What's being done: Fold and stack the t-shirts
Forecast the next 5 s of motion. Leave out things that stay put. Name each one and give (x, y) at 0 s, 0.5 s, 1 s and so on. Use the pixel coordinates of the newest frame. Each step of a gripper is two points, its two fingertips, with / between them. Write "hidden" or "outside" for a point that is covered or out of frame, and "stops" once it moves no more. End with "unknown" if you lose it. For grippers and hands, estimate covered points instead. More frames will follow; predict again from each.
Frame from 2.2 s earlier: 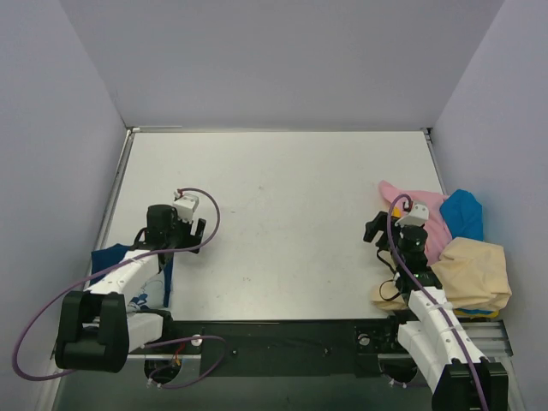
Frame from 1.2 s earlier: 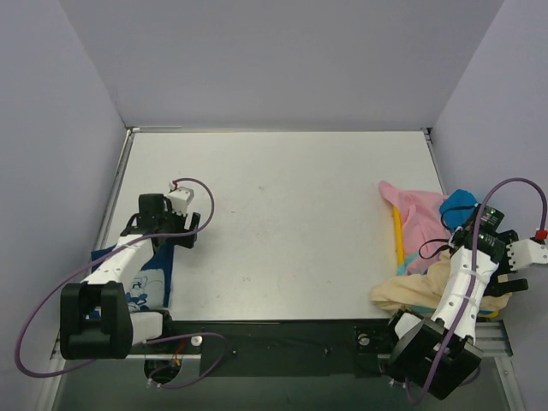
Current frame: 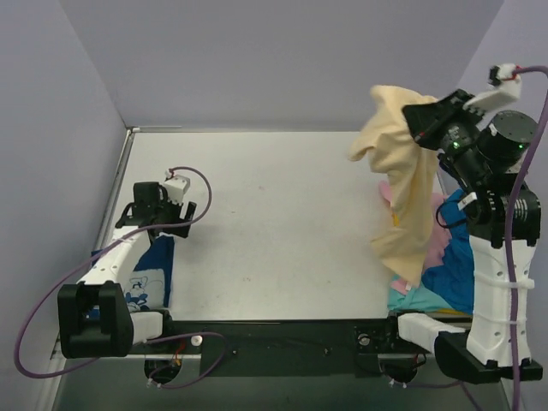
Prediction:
pale yellow t-shirt: (402, 176) (240, 182) (258, 193) (269, 177) (269, 177) (276, 174) (292, 170) (284, 174) (266, 177) (266, 195) (262, 219)
robot's left gripper: (165, 218)/(189, 226) (144, 210)/(170, 216) (147, 205)/(172, 213) (201, 211)/(213, 224) (244, 218)/(252, 236) (239, 208)/(239, 208) (163, 120)/(163, 120) (119, 122)/(119, 122) (58, 99)/(58, 99) (30, 89)/(30, 89) (145, 129)/(145, 129)
robot's right gripper: (404, 106)/(408, 107) (278, 117)/(280, 114) (252, 153)/(265, 151) (322, 170)/(349, 172) (328, 192)/(346, 199) (332, 189)/(334, 190) (399, 133)/(402, 135) (408, 145)/(411, 146) (433, 143)/(438, 141) (449, 135)/(455, 133) (360, 117)/(363, 116)

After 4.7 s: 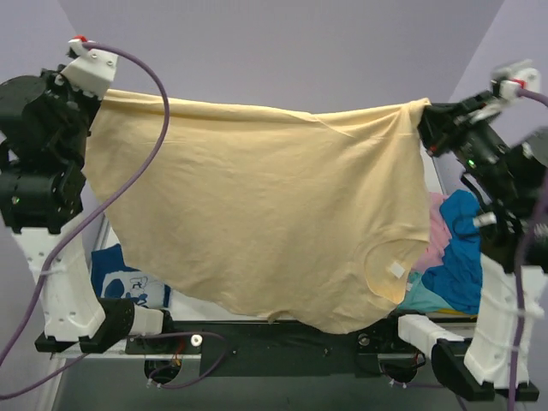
pale yellow t-shirt: (261, 205) (264, 231) (271, 213) (274, 204) stops
robot's left gripper: (71, 88)/(71, 88) (172, 155)/(172, 155) (182, 147)/(182, 147) (170, 132)/(185, 144) (174, 217)/(182, 232) (167, 259)/(172, 277) (172, 261)/(172, 261) (171, 252)/(171, 252) (189, 264)/(191, 270) (175, 289)/(175, 289) (147, 297)/(147, 297)
robot's right gripper: (410, 102)/(414, 101) (339, 135)/(341, 135) (339, 113)/(343, 112) (342, 118)/(370, 117) (357, 203)/(379, 209) (347, 282)/(362, 290) (347, 281)/(354, 285) (357, 265)/(360, 267) (366, 265)/(368, 266) stops

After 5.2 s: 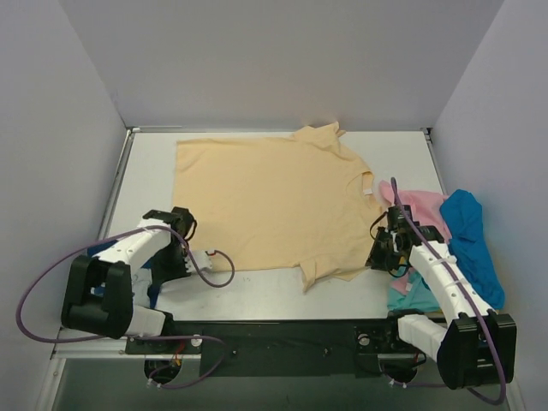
pale yellow t-shirt: (274, 204) (274, 204) (274, 204) (276, 203) (281, 207) (286, 207) (287, 199) (287, 196) stops
robot's left gripper: (156, 283)/(157, 286) (174, 254)/(177, 267) (176, 265)/(179, 278) (175, 261)/(175, 261) (172, 254)/(172, 254) (181, 233)/(181, 233) (187, 211)/(187, 211) (186, 210)/(186, 210) (187, 209)/(187, 209) (175, 184)/(182, 193) (191, 223)/(195, 234)
robot's right gripper: (366, 264)/(372, 267) (349, 272)/(362, 279) (350, 271)/(353, 272) (363, 244)/(366, 246) (369, 258)/(372, 260) (367, 241)/(370, 242) (365, 211)/(368, 212) (364, 196)/(367, 196) (364, 195)/(367, 195) (362, 187)/(375, 189) (371, 230)/(386, 235)

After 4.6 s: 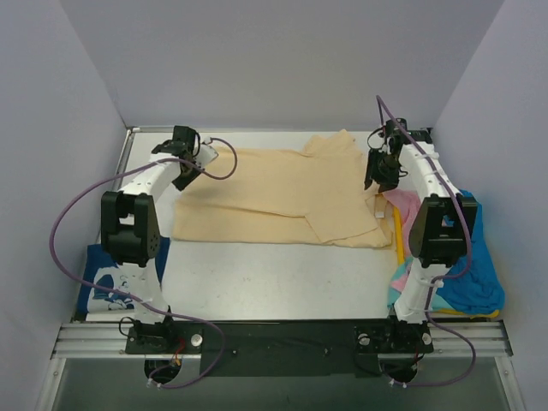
pale yellow t-shirt: (287, 193) (287, 193) (287, 193) (283, 215) (281, 225) (281, 229) (281, 229) (281, 229) (281, 229) (282, 229) (285, 229)
robot's left gripper: (174, 181)/(180, 187) (188, 231)/(191, 242) (189, 235)/(189, 235) (175, 256)/(175, 256) (168, 268)/(170, 275) (193, 250)/(193, 250) (185, 246)/(185, 246) (185, 248)/(185, 248) (183, 242)/(183, 243) (184, 241)/(185, 241) (193, 254)/(194, 255)
robot's right gripper: (366, 189)/(379, 191) (373, 237)/(388, 242) (379, 244)/(383, 245) (377, 257)/(380, 258) (377, 269)/(392, 275) (334, 244)/(337, 244) (275, 266)/(277, 264) (283, 241)/(285, 240) (296, 227)/(298, 226) (349, 253)/(352, 252) (358, 246)/(361, 246)

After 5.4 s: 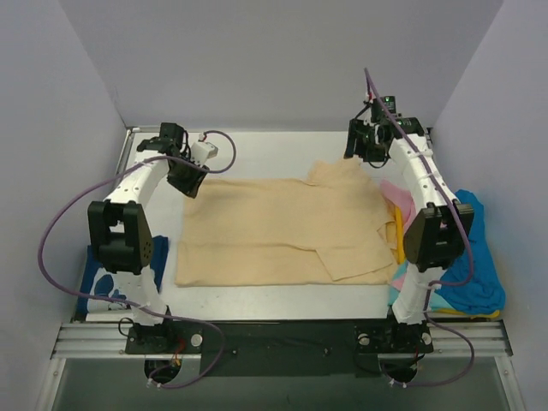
pale yellow t-shirt: (289, 229) (289, 229) (289, 229) (289, 229) (289, 229) (289, 229) (289, 229) (288, 235) (286, 244) (284, 250) (284, 251)
robot's left gripper: (187, 191)/(196, 197) (193, 175)/(201, 180) (187, 185)/(193, 194) (191, 179)/(198, 187) (188, 177)/(196, 183) (183, 174)/(192, 183) (194, 184)/(194, 184) (187, 193)/(187, 193) (182, 216)/(182, 216) (176, 226)/(176, 226) (177, 230)/(177, 230)
robot's right gripper: (346, 158)/(363, 161) (343, 157)/(357, 163) (340, 157)/(353, 163) (346, 155)/(361, 166) (338, 155)/(346, 161) (338, 161)/(340, 162) (343, 149)/(344, 150) (351, 174)/(353, 175) (364, 214)/(366, 216) (364, 240)/(367, 241) (369, 244)/(372, 245)

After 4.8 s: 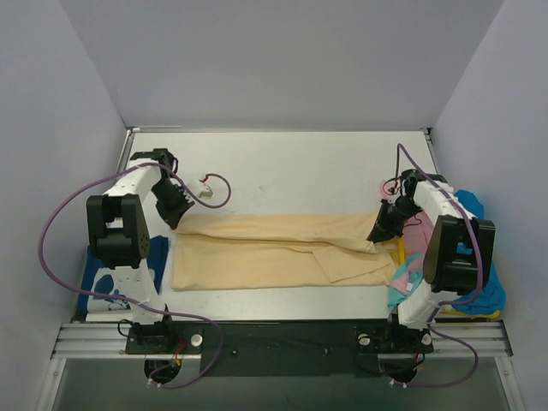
robot's left gripper: (176, 228)/(176, 228) (179, 234)/(179, 234) (177, 214)/(180, 221) (223, 199)/(227, 204) (203, 208)/(209, 215) (220, 195)/(225, 203) (300, 200)/(303, 204) (320, 228)/(323, 232) (325, 225)/(329, 231) (331, 231)/(334, 237) (331, 223)/(335, 232)
robot's right gripper: (367, 241)/(370, 243) (371, 243)/(373, 245) (373, 238)/(385, 243) (358, 226)/(372, 229) (353, 221)/(358, 221) (345, 212)/(355, 214) (373, 225)/(386, 231) (365, 243)/(367, 244) (360, 267)/(363, 268) stops

